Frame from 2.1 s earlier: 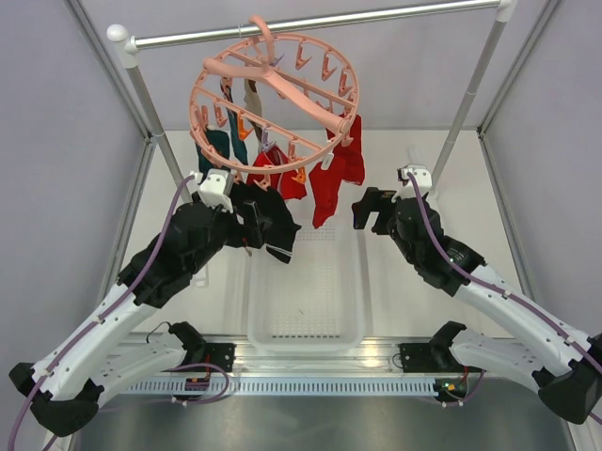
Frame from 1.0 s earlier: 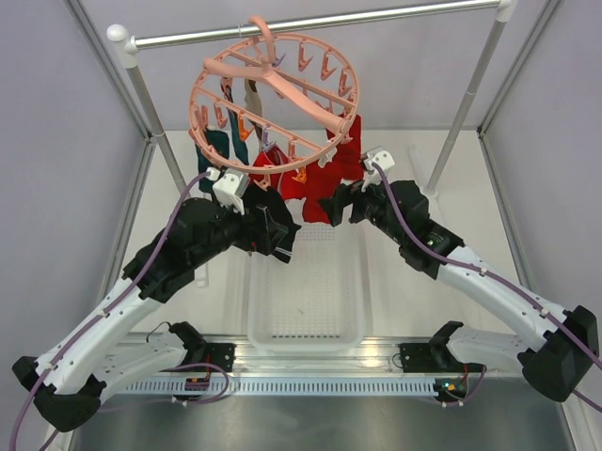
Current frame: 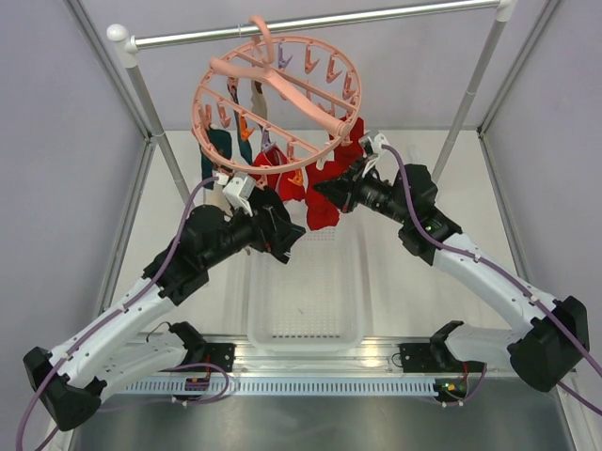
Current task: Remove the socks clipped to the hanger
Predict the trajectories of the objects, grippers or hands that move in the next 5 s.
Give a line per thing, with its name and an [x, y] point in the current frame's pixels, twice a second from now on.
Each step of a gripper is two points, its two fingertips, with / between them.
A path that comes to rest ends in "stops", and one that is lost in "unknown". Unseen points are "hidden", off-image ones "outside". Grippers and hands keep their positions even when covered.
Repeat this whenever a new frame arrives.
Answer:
red patterned sock: [324, 195] [319, 200] [317, 202] [317, 204] [316, 206] [314, 208] [316, 207] [314, 210] [312, 223] [314, 250] [322, 272]
robot's left gripper: [280, 220]/[303, 228] [291, 216]/[313, 226] [305, 220]/[319, 229] [313, 227]/[313, 227] [312, 229]/[312, 229] [312, 231]/[312, 231] [311, 232]/[311, 232] [310, 233]/[310, 233] [304, 245]/[304, 245] [298, 246]/[310, 252] [307, 239]/[321, 247]
robot's right gripper: [315, 185]/[315, 185] [311, 191]/[311, 191] [308, 194]/[308, 194] [312, 192]/[315, 190] [329, 183]/[343, 174] [319, 168]/[336, 159] [316, 157]/[333, 147] [321, 148]/[325, 146] [322, 148]/[326, 146] [316, 152]/[320, 150] [305, 164]/[309, 162]

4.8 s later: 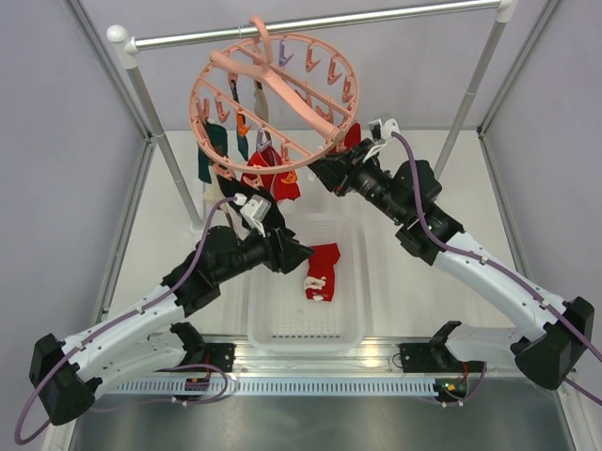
plain red sock: [348, 150] [345, 158] [348, 159] [347, 155] [345, 157] [343, 163] [345, 169] [343, 169] [345, 175] [341, 183] [326, 195]
black sock with white stripes: [271, 219] [264, 217] [262, 215] [262, 213] [260, 214] [258, 216] [256, 218] stops
robot's left gripper: [300, 242]/[313, 249] [323, 222]/[341, 228] [343, 202]/[368, 205] [335, 185]/[363, 180] [347, 182]/[347, 182] [337, 207]/[337, 207] [318, 205]/[318, 205] [280, 201]/[280, 201] [270, 199]/[270, 199] [277, 201]/[279, 201] [306, 213]/[319, 218]
robot's right gripper: [309, 160]/[312, 158] [301, 167]/[305, 165] [299, 166]/[303, 164] [303, 156]/[308, 154] [303, 155]/[307, 153] [293, 171]/[306, 164] [310, 191]/[333, 176] [343, 187]/[373, 178] [330, 180]/[354, 170] [332, 180]/[332, 180] [315, 194]/[315, 194]

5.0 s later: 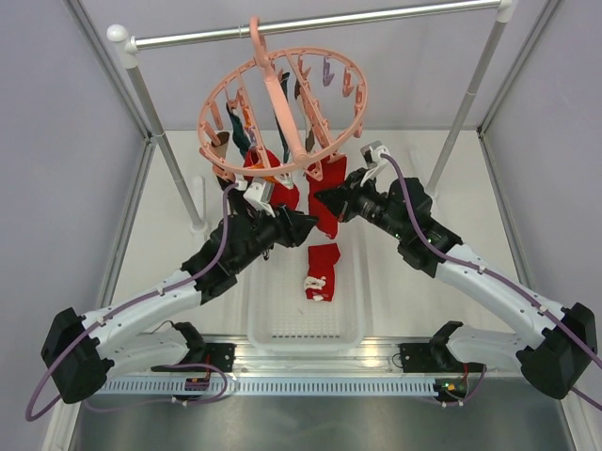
plain red sock: [326, 195] [324, 191] [324, 192] [324, 190] [318, 193] [312, 197] [307, 199] [308, 200] [312, 200] [307, 270] [308, 278]
robot's left gripper: [304, 212]/[317, 216] [325, 223]/[336, 230] [320, 221]/[333, 226] [327, 220]/[327, 220] [316, 224]/[316, 224] [310, 229]/[310, 229] [305, 230]/[305, 230] [304, 232]/[304, 232] [303, 234]/[303, 234] [308, 242]/[318, 246] [312, 247]/[328, 254]
robot's right gripper: [316, 193]/[316, 193] [309, 199]/[309, 199] [309, 198]/[309, 198] [310, 198]/[310, 198] [310, 199]/[330, 192] [324, 192]/[345, 179] [314, 178]/[333, 161] [305, 164]/[322, 148] [310, 155]/[316, 150] [318, 149]/[324, 144] [327, 146]/[338, 141]

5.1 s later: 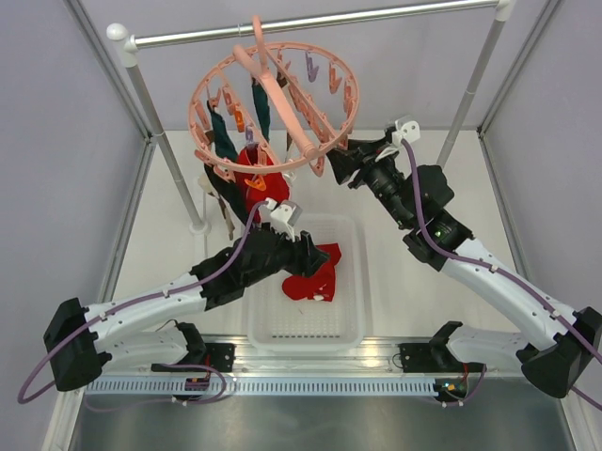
black sock with white stripes: [245, 214] [273, 217] [279, 223] [282, 221] [308, 215] [330, 202] [326, 204] [322, 213] stops
black sock with white stripes: [229, 197] [246, 207] [247, 210] [247, 209] [245, 212] [253, 211] [256, 216] [247, 214] [250, 215] [253, 216] [259, 212]
robot's left gripper: [313, 247]/[328, 255] [297, 247]/[309, 255] [262, 222]/[275, 229] [262, 227]/[277, 233] [280, 241]/[296, 248] [297, 244]/[313, 251] [300, 242]/[319, 252] [307, 235]/[331, 247] [317, 233]/[341, 243] [332, 236]/[332, 236] [346, 244]/[346, 244]
robot's right gripper: [327, 147]/[343, 140] [335, 174]/[357, 165] [289, 227]/[305, 212] [291, 222]/[291, 222] [319, 206]/[319, 206] [346, 192]/[346, 192] [339, 192]/[339, 192] [334, 205]/[334, 205] [330, 209]/[330, 209] [332, 211]/[331, 211] [332, 203]/[341, 194]

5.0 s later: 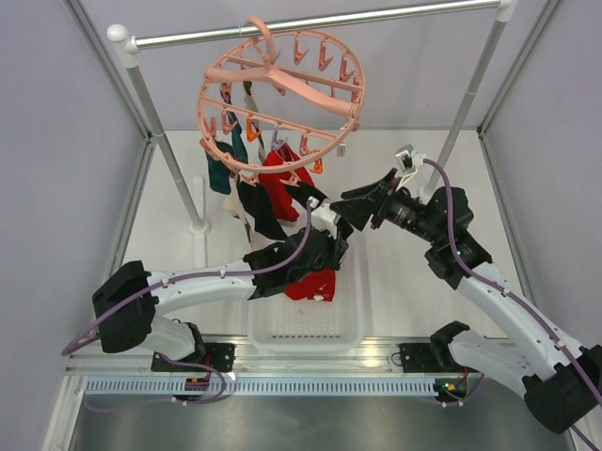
pink round clip hanger: [280, 101] [279, 99] [277, 100] [276, 99] [274, 98] [272, 96] stops
black sock with white stripes: [325, 212] [330, 212] [333, 213] [334, 213] [331, 234] [322, 264] [318, 271] stops
black sock with white stripes: [260, 211] [265, 214] [269, 216] [271, 214] [274, 214] [279, 211] stops
robot's left gripper: [347, 244]/[347, 244] [351, 247]/[351, 247] [352, 251]/[352, 251] [354, 254]/[354, 254] [351, 256]/[351, 256] [330, 263]/[330, 263] [308, 262]/[326, 269] [275, 248]/[296, 251] [273, 228]/[294, 230] [285, 224]/[299, 227] [268, 228]/[289, 230]
robot's right gripper: [331, 204]/[341, 194] [311, 188]/[326, 172] [296, 180]/[315, 162] [287, 185]/[307, 166] [300, 170]/[306, 165] [307, 161]/[313, 157] [312, 154]/[318, 151] stops

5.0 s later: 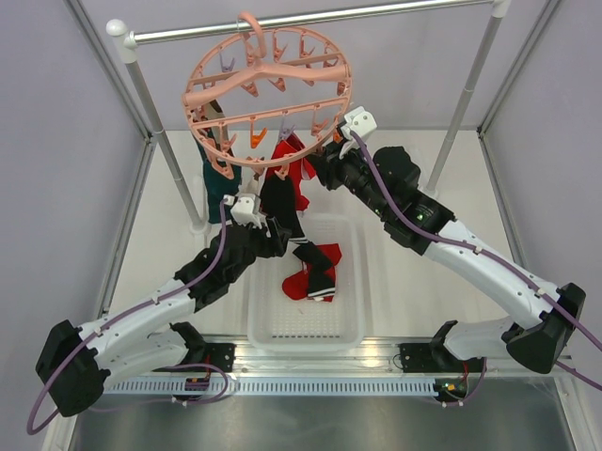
pink round clip hanger: [267, 95] [262, 98] [262, 97] [262, 99] [261, 99] [260, 99] [260, 97] [259, 96] [256, 96] [250, 99] [247, 99]
black sock with white stripes: [280, 209] [290, 209] [295, 213] [296, 216] [297, 217] [297, 218] [297, 217] [296, 216] [296, 221] [301, 262] [300, 273]
robot's left gripper: [268, 228]/[289, 230] [281, 221]/[298, 226] [299, 230]/[299, 230] [299, 234]/[299, 234] [300, 237]/[300, 237] [301, 238]/[301, 238] [302, 238]/[302, 238] [300, 233]/[300, 233] [298, 245]/[298, 245] [298, 262]/[300, 263] [290, 256]/[303, 264]
robot's right gripper: [309, 153]/[315, 149] [307, 152]/[313, 148] [306, 155]/[316, 149] [309, 187]/[327, 172] [287, 205]/[303, 186] [279, 186]/[299, 167] [278, 172]/[289, 162] [279, 163]/[287, 157] [286, 157]/[294, 151] [288, 154]/[296, 148] [294, 146]/[302, 141]

